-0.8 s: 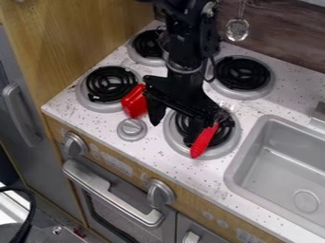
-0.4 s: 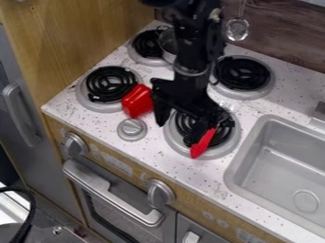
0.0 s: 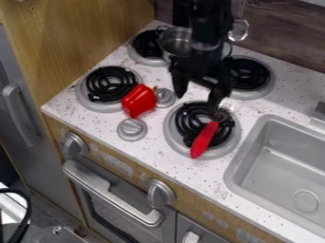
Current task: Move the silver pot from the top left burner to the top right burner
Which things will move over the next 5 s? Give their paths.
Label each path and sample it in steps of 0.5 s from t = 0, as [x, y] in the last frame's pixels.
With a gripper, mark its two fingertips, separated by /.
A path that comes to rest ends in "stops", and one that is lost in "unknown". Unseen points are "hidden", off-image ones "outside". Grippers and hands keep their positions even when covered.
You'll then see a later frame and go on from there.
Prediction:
silver pot: [179, 45] [179, 45] [182, 45] [183, 46] [184, 46] [186, 46] [187, 46] [187, 46] [187, 45] [198, 43] [205, 43]
black robot gripper: [179, 97]/[211, 112] [167, 75]/[196, 85] [153, 66]/[183, 70] [149, 67]/[178, 66] [152, 67]/[179, 64] [151, 65]/[178, 61] [144, 56]/[175, 54] [156, 56]/[183, 52] [162, 59]/[182, 57] [172, 65]/[190, 62] [176, 66]/[194, 64]

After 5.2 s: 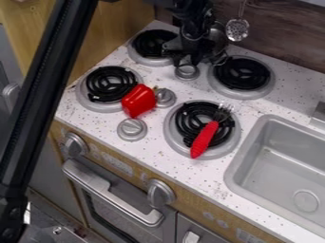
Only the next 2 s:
black robot gripper: [176, 66]/[195, 64] [175, 64]/[201, 62] [180, 54]/[206, 51] [178, 64]/[204, 59] [182, 63]/[207, 57]

